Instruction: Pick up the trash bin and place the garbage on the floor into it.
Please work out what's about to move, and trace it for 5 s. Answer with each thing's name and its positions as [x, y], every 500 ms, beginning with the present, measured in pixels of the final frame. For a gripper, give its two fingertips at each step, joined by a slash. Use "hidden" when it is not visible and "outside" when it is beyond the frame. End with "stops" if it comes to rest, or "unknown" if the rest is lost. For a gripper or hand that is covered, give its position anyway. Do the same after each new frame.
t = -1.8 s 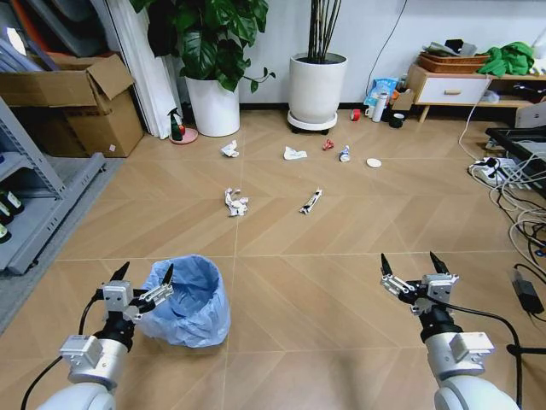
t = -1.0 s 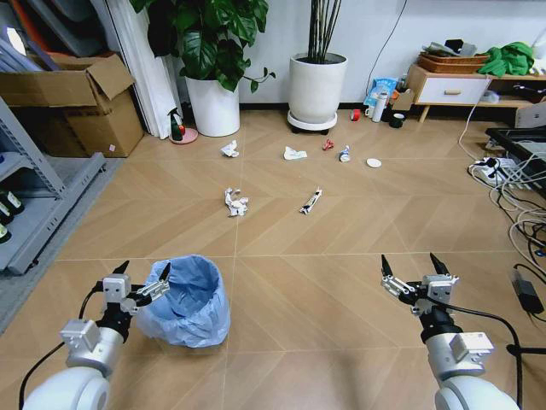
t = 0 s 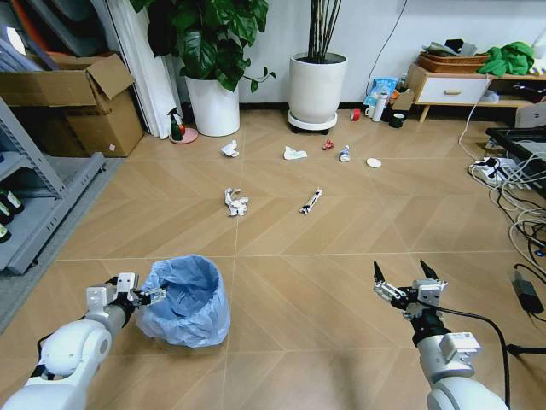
trash bin with blue liner: [183, 301] [183, 301] [185, 298] [185, 293] [182, 280] [186, 286] [191, 291] [194, 291] stops
large crumpled paper: [236, 202] [236, 202] [236, 202] [236, 202] [236, 203] [236, 203] [235, 207] [239, 224] [256, 242] [273, 265] [294, 293]
long black and white wrapper: [311, 202] [311, 202] [311, 202] [311, 202] [311, 202] [311, 203] [312, 206] [321, 222] [343, 240] [368, 262] [397, 291]
crumpled white tissue: [229, 149] [229, 149] [229, 149] [229, 149] [229, 150] [229, 150] [229, 152] [231, 161] [245, 173] [257, 184] [271, 199]
flat white tissue: [294, 154] [294, 154] [294, 154] [294, 154] [294, 154] [294, 154] [295, 156] [300, 167] [317, 178] [334, 190] [354, 206]
robot's left gripper: [136, 286]/[167, 285] [137, 291]/[165, 290] [149, 289]/[162, 289] [156, 289]/[156, 289] [140, 270]/[141, 270] [149, 284]/[149, 284] [148, 286]/[148, 286] [152, 286]/[152, 286] stops
robot's right gripper: [417, 262]/[378, 264] [418, 262]/[378, 264] [417, 263]/[377, 264] [416, 262]/[377, 264] [422, 258]/[382, 259] [429, 254]/[387, 255] [426, 255]/[384, 256] [422, 258]/[381, 259] [419, 259]/[379, 260] stops

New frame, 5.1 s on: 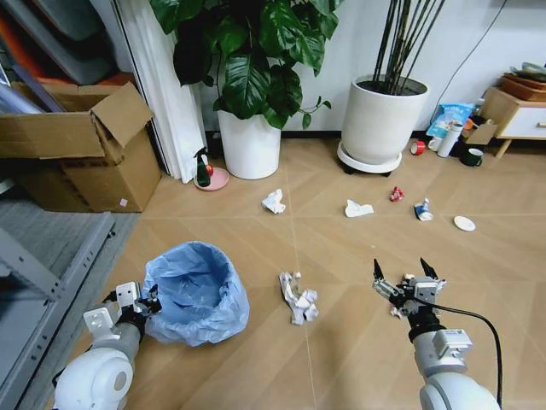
trash bin with blue liner: [196, 293] [195, 291] [195, 294] [193, 294] [193, 294] [195, 294] [197, 296] [208, 296] [220, 291] [224, 287] [221, 286]
large crumpled paper: [299, 299] [302, 324] [302, 321] [302, 321] [300, 321] [299, 318] [309, 277] [288, 226] [248, 231] [226, 263] [218, 286]
long black and white wrapper: [403, 296] hidden [412, 317] [412, 317] [412, 317] [412, 317] [412, 317] hidden [412, 317] stops
crumpled white tissue: [274, 202] [274, 215] stops
flat white tissue: [358, 209] [363, 222] stops
robot's left gripper: [156, 288]/[156, 288] [155, 286]/[155, 285] [154, 288]/[154, 288] [152, 288]/[153, 288] [154, 288]/[154, 288] [155, 288]/[156, 288] [158, 287]/[158, 287] [172, 287]/[172, 287] [190, 279]/[190, 279] [191, 276]/[191, 276] [189, 274]/[189, 274]
robot's right gripper: [417, 260]/[377, 261] [391, 269]/[356, 272] [347, 295]/[325, 309] [308, 306]/[289, 321] [308, 316]/[291, 328] [298, 319]/[291, 323] [303, 285]/[303, 285] [288, 219]/[288, 219] [238, 240]/[238, 240] [237, 248]/[227, 258] [242, 231]/[218, 254]

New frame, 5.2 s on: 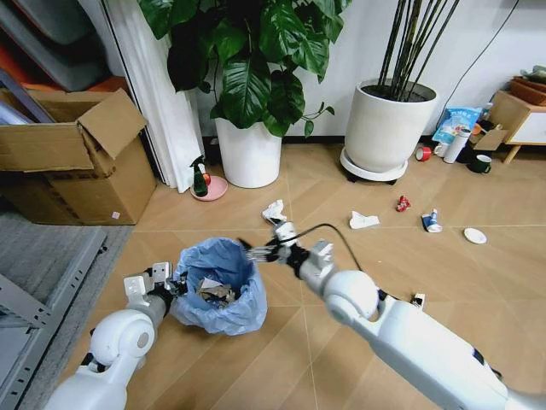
trash bin with blue liner: [218, 286] [215, 286] [215, 291] [217, 298] [219, 301] [220, 301] [220, 301] [220, 301] [221, 302] [221, 302] [227, 299]
large crumpled paper: [216, 293] [212, 294] [213, 299] [215, 305] [218, 307] [218, 307] [218, 307] [218, 307] [218, 308] [220, 308] [225, 304]
long black and white wrapper: [412, 317] [412, 317] [397, 318] [377, 319] [351, 320] [355, 319] [354, 319] [352, 317] [351, 298] [336, 225] [266, 207]
crumpled white tissue: [274, 214] [274, 214] [262, 214] [248, 214] [229, 214] stops
flat white tissue: [363, 220] [363, 220] [351, 221] [337, 221] [318, 222] stops
robot's left gripper: [186, 274]/[186, 274] [182, 275]/[183, 275] [181, 279]/[181, 279] [183, 285]/[184, 285] [185, 286]/[185, 286] [185, 285]/[185, 285] [185, 285]/[185, 285] [186, 286]/[186, 286] [186, 287]/[187, 287] [188, 285]/[188, 285] [199, 281]/[199, 281]
robot's right gripper: [268, 220]/[241, 238] [338, 242]/[311, 253] [362, 250]/[334, 259] [369, 260]/[340, 269] [367, 284]/[340, 289] [363, 317]/[336, 314] [359, 319]/[336, 313] [353, 320]/[345, 318] [350, 315]/[350, 315] [344, 221]/[343, 221] [249, 215]/[248, 215]

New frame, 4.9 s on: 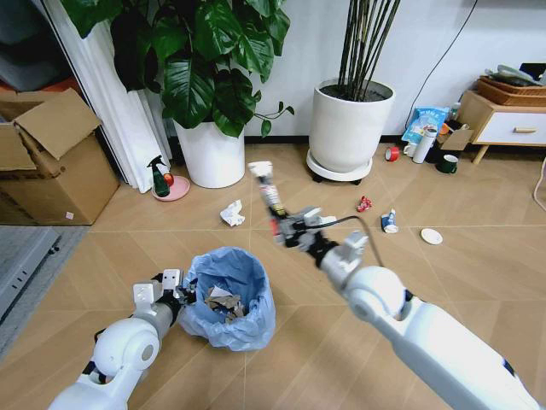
long black and white wrapper: [270, 201] [253, 232] [237, 264] [224, 290] [224, 294] [224, 295] [224, 294] [227, 295] [227, 295] [224, 296] [218, 295]
crumpled white tissue: [233, 214] [233, 214] [233, 214] [233, 214] [233, 214] [238, 221] [247, 231] [255, 245] [269, 266] [285, 292] [285, 297]
flat white tissue: [321, 221] [321, 221] [321, 221] [321, 221] [321, 221] [329, 228] [341, 238] [356, 254] [376, 276] [403, 303] [405, 309]
robot's right gripper: [269, 209]/[269, 209] [226, 244]/[224, 246] [238, 245]/[219, 260] [322, 217]/[293, 225] [332, 226]/[303, 233] [327, 229]/[298, 235] [321, 232]/[293, 238] [323, 233]/[295, 239] [322, 235]/[294, 240] [325, 240]/[296, 245] [325, 259]/[299, 266]

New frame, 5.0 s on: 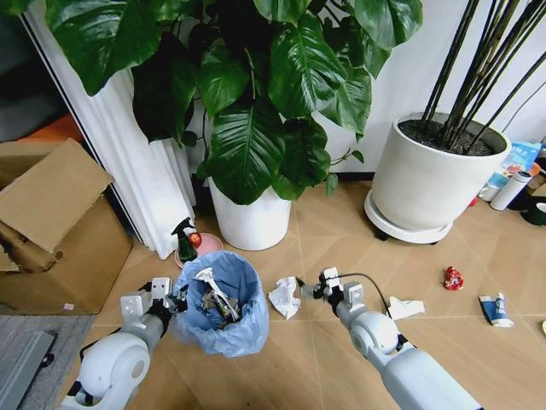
trash bin with blue liner: [220, 303] [218, 307] [219, 306] [220, 306] [221, 305] [220, 302] [221, 297] [230, 289] stops
large crumpled paper: [220, 307] [218, 310] [219, 310] [220, 310] [221, 309] [220, 306] [223, 301] [232, 292] [235, 289] [234, 289] [231, 291]
long black and white wrapper: [218, 295] [215, 297] [216, 297] [217, 297] [218, 296] [218, 293] [220, 288] [229, 280] [233, 278] [231, 279] [227, 281]
crumpled white tissue: [285, 297] [285, 297] [286, 296] [286, 295] [293, 290] [303, 263] [309, 216] [269, 217] [245, 239] [236, 255] [232, 281]
robot's left gripper: [188, 287]/[188, 287] [183, 291]/[184, 291] [184, 291]/[184, 291] [185, 290]/[185, 290] [186, 290]/[186, 290] [187, 287]/[187, 287] [189, 280]/[189, 280] [200, 270]/[200, 270] stops
robot's right gripper: [325, 259]/[299, 266] [295, 288]/[275, 299] [292, 292]/[272, 302] [286, 297]/[274, 304] [283, 301]/[281, 302] [287, 277]/[287, 277] [299, 215]/[299, 215] [250, 222]/[250, 222] [228, 251]/[226, 253] [232, 254]/[215, 265] [248, 248]/[220, 266]

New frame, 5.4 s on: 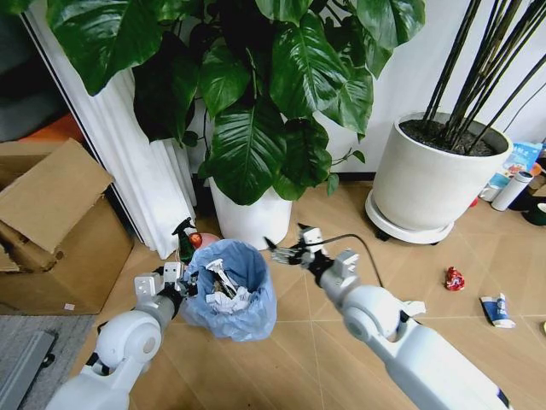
flat white tissue: [405, 309] [379, 310] [353, 311] [336, 312] [332, 313] [331, 313] [328, 314] [325, 308] [330, 286] [323, 252] [306, 222]
robot's right gripper: [295, 225]/[266, 237] [333, 234]/[305, 244] [333, 242]/[305, 251] [351, 247]/[325, 257] [358, 276]/[339, 291] [341, 297]/[323, 313] [324, 304]/[311, 314] [318, 306]/[315, 308] [319, 296]/[319, 296] [330, 238]/[330, 238] [278, 205]/[278, 205]

